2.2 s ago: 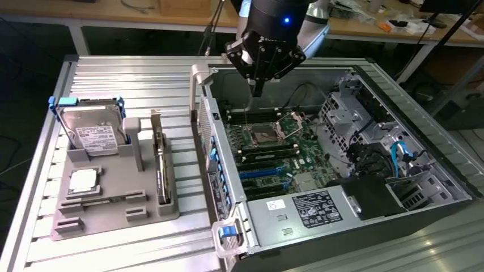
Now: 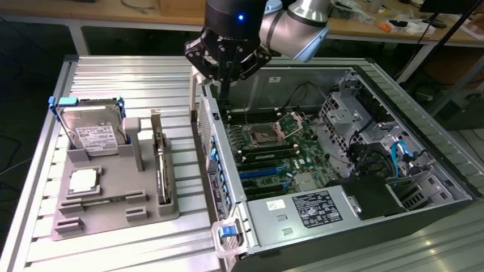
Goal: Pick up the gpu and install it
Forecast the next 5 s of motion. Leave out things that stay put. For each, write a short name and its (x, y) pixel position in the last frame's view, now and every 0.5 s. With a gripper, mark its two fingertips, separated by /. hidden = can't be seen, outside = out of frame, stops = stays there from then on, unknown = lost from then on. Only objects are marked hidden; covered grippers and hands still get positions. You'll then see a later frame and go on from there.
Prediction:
gripper: (225, 95)/(224, 95) (218, 95)/(218, 95) (211, 96)/(211, 96) (204, 96)/(204, 96) (197, 97)/(197, 97) (191, 97)/(190, 97) (184, 98)/(184, 98) (177, 98)/(177, 98) (171, 99)/(171, 99) (165, 99)/(164, 99) (158, 100)/(157, 100)

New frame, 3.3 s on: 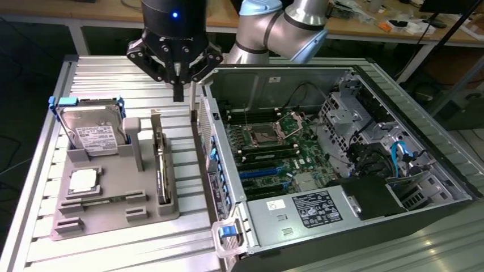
gripper: (180, 98)/(180, 98) (173, 99)/(173, 99) (167, 99)/(167, 99) (160, 100)/(160, 100) (155, 100)/(155, 100) (155, 100)/(154, 100) (154, 100)/(154, 100) (154, 100)/(153, 100) (156, 100)/(151, 100) (162, 100)/(145, 100) (167, 104)/(141, 104)

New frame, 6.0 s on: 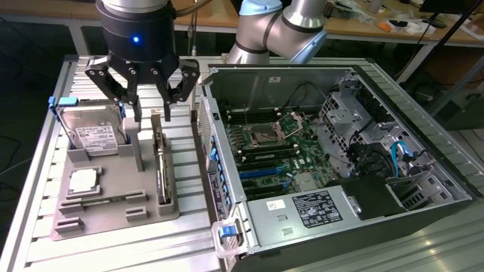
gripper: (168, 117)/(142, 118) (168, 126)/(143, 126) (169, 130)/(143, 131) (169, 135)/(144, 136) (169, 138)/(145, 140) (170, 142)/(145, 144) (170, 146)/(146, 147) (170, 150)/(147, 151) (170, 153)/(147, 154) (171, 156)/(148, 157) (171, 159)/(148, 161)

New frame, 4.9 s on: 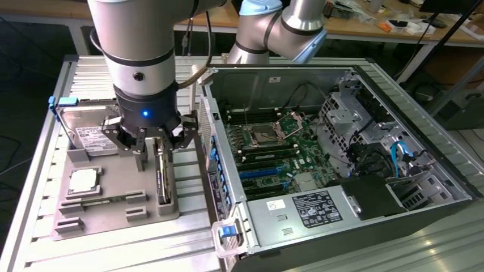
gripper: (171, 159)/(148, 160) (171, 161)/(149, 163) (171, 165)/(150, 166) (172, 168)/(150, 169) (172, 170)/(151, 172) (173, 170)/(151, 172) (172, 169)/(151, 171) (172, 169)/(152, 171) (172, 169)/(152, 171) (172, 169)/(152, 171) (168, 170)/(156, 171)

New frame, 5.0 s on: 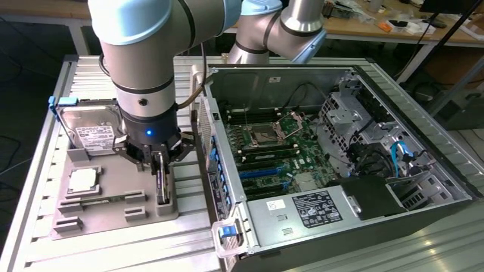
graphics card: (160, 165) (160, 164) (159, 163) (158, 162) (158, 160) (157, 157) (157, 154) (156, 151) (156, 148) (155, 144) (155, 140)
gripper: (168, 170)/(156, 171) (167, 170)/(157, 171) (167, 169)/(157, 170) (166, 166)/(157, 167) (166, 163)/(156, 164) (166, 160)/(156, 161) (165, 157)/(155, 157) (165, 153)/(155, 153) (165, 149)/(154, 150) (164, 145)/(153, 146) (164, 139)/(152, 140)

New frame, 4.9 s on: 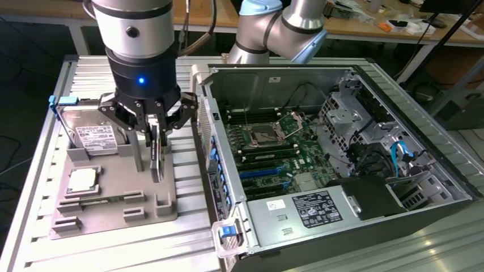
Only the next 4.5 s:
graphics card: (155, 141) (155, 135) (155, 129) (154, 123) (154, 117) (156, 111) (159, 106) (168, 105) (174, 101) (178, 94)
gripper: (164, 141)/(153, 141) (163, 135)/(152, 135) (163, 133)/(152, 134) (163, 127)/(151, 128) (162, 118)/(150, 119) (161, 107)/(148, 108) (165, 105)/(152, 106) (174, 104)/(161, 106) (180, 101)/(167, 102) (185, 94)/(172, 95)

